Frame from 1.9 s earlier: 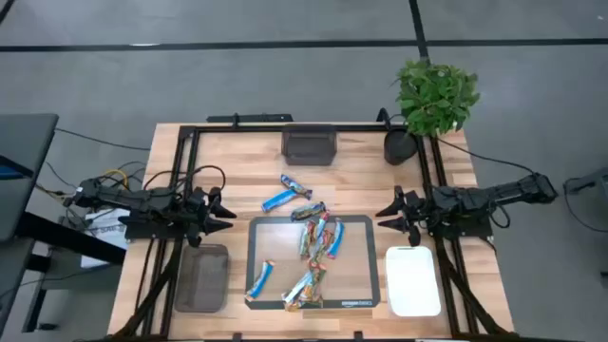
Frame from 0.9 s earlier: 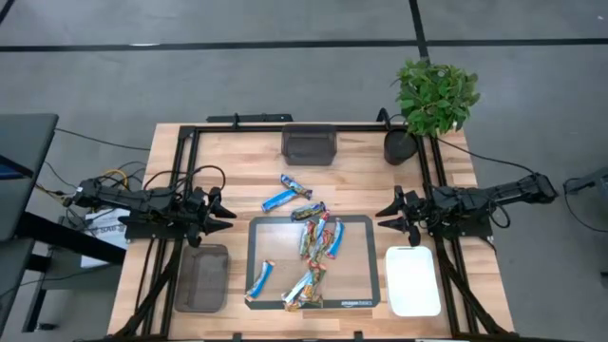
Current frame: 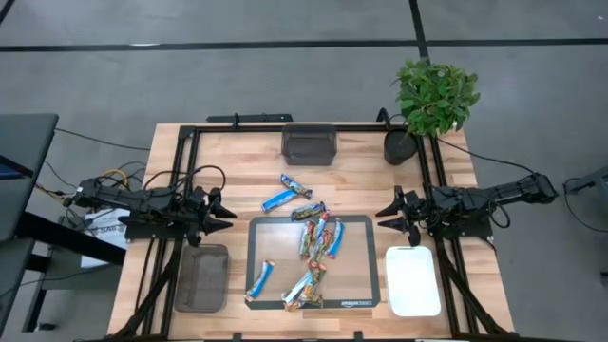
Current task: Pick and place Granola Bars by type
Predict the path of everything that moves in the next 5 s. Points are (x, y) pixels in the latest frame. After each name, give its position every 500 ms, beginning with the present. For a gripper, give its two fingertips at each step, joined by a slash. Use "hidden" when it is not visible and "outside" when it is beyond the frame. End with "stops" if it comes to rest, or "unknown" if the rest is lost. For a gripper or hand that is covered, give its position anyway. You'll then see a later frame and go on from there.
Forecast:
robot's left gripper: (236, 218)/(233, 225) (237, 198)/(235, 202) (231, 184)/(228, 185) (231, 180)/(230, 181) (241, 188)/(245, 192) (241, 178)/(245, 181) stops
robot's right gripper: (377, 223)/(375, 216) (377, 223)/(375, 216) (378, 218)/(376, 211) (392, 196)/(387, 194) (358, 189)/(360, 184) (316, 188)/(319, 181) (305, 196)/(307, 189) (303, 201)/(306, 191) (303, 200)/(306, 188) (304, 192)/(305, 191) (305, 195)/(305, 195)

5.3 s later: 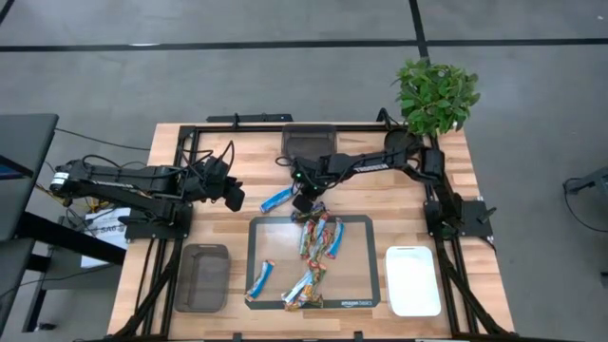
blue granola bar: hidden (299, 182) hidden hidden (304, 183) (304, 183) (304, 183) (304, 183) (304, 184) (303, 182) (304, 162)
robot's left gripper: (238, 180)/(242, 183) (238, 181)/(243, 184) (239, 182)/(243, 186) (239, 182)/(243, 186) (239, 184)/(243, 188) (240, 186)/(243, 190) (240, 190)/(244, 195) stops
robot's right gripper: (305, 195)/(305, 195) (306, 197)/(306, 197) (299, 177)/(299, 177) (307, 132)/(307, 132) (298, 156)/(298, 156) (297, 184)/(303, 181) (294, 183)/(308, 179) (299, 179)/(313, 176) (300, 183)/(312, 181) (299, 186)/(301, 185) (291, 151)/(293, 151)

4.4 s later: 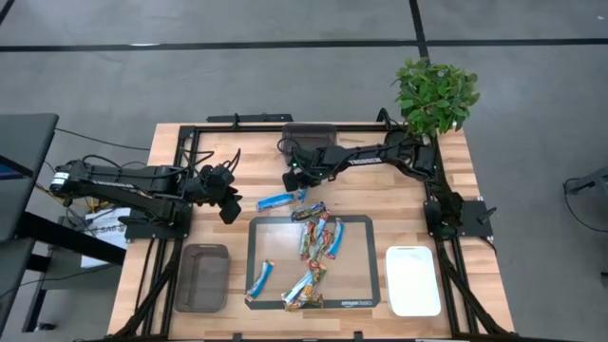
blue granola bar: (303, 185) (303, 164) (304, 143) (307, 139) (305, 143) hidden (305, 143) (305, 143) (305, 143) (305, 143) hidden
blue granola bar: (275, 201) (275, 201) (275, 201) (275, 201) (275, 201) (275, 201) (275, 201) (276, 202) (280, 204) (281, 182) (295, 143)
robot's right gripper: (301, 185)/(303, 184) (289, 160)/(290, 160) (306, 133)/(308, 133) (303, 133)/(310, 132) (285, 130)/(291, 129) (285, 195)/(286, 186) (291, 203)/(290, 194) (285, 202)/(284, 194) (290, 205)/(289, 198) (289, 188)/(290, 186) (310, 138)/(311, 137)

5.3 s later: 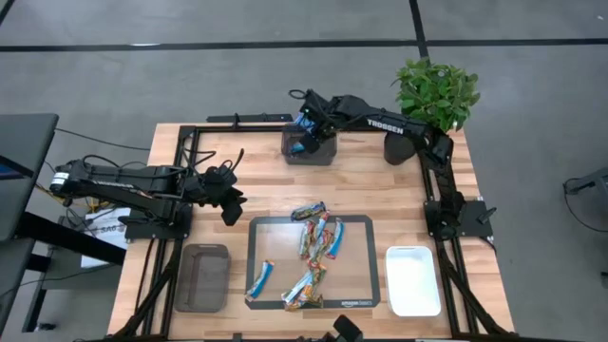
blue granola bar: (311, 126) (311, 132) (312, 149) hidden (313, 153) (313, 153) (313, 153) (313, 153) hidden (313, 153) (313, 153)
blue granola bar: (308, 211) (308, 211) (308, 211) (308, 211) (308, 211) (308, 211) (307, 206) (306, 202) (294, 172) (309, 148) (314, 145)
robot's left gripper: (244, 195)/(247, 200) (244, 195)/(247, 199) (244, 195)/(247, 199) (244, 195)/(247, 199) (245, 195)/(247, 199) (245, 195)/(248, 199) (245, 195)/(248, 199) (245, 195)/(248, 199) (253, 192)/(255, 197) (256, 177)/(259, 182) (257, 177)/(259, 182)
robot's right gripper: (318, 136)/(320, 134) (316, 137)/(319, 135) (306, 151)/(311, 144) (310, 202)/(310, 195) (328, 216)/(327, 209) (317, 211)/(316, 204) (315, 209)/(314, 202) (314, 205)/(314, 203) (296, 181)/(297, 180) (315, 147)/(317, 146) (314, 149)/(319, 144)

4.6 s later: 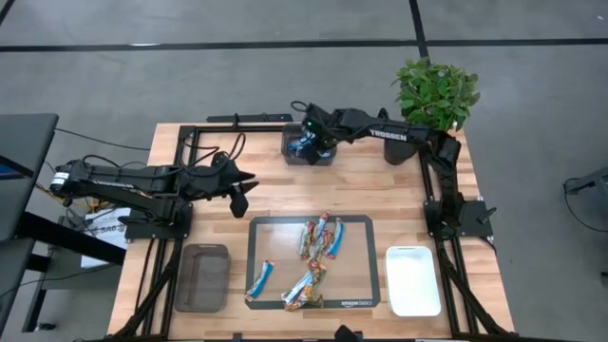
robot's left gripper: (256, 176)/(259, 182) (257, 178)/(260, 184) (259, 185)/(261, 190) (266, 199)/(268, 205) (277, 210)/(277, 216) (277, 216)/(275, 222) (276, 216)/(275, 222) (279, 213)/(278, 219) (289, 207)/(288, 214) (314, 214)/(313, 220) (315, 224)/(313, 231)
robot's right gripper: (317, 146)/(318, 145) (310, 153)/(315, 147) (324, 200)/(326, 191) (344, 220)/(350, 216) (334, 234)/(343, 232) (331, 244)/(344, 242) (335, 242)/(338, 242) (347, 230)/(349, 229) (411, 251)/(411, 249) (428, 263)/(429, 261) (426, 277)/(426, 272)

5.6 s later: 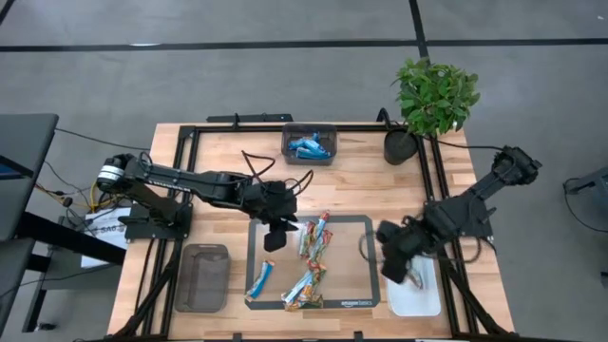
red and blue granola bar: (319, 247) (319, 247) (318, 247) (317, 247) (316, 247) (313, 247) (320, 244) (370, 233) (406, 265) (410, 278) (408, 287)
red and blue granola bar: (306, 239) (306, 239) (306, 239) (305, 240) (304, 240) (298, 239) (291, 238) stops
red and blue granola bar: (319, 229) (319, 229) (319, 229) hidden hidden hidden hidden (308, 222) stops
robot's left gripper: (297, 222)/(297, 229) (281, 217)/(281, 223) (263, 207)/(264, 213) (260, 204)/(261, 210) (259, 204)/(260, 210) (260, 204)/(260, 210) (264, 208)/(264, 215) (283, 207)/(283, 214) (291, 209)/(290, 216) (290, 213)/(289, 220) (287, 212)/(286, 219)
robot's right gripper: (388, 263)/(392, 252) (339, 233)/(347, 226) (329, 238)/(336, 231) (320, 245)/(331, 241) (315, 248)/(327, 247) (313, 249)/(317, 249) (312, 248)/(313, 247) (365, 228)/(365, 227) (407, 257)/(408, 256) (411, 281)/(413, 279) (389, 275)/(396, 270)

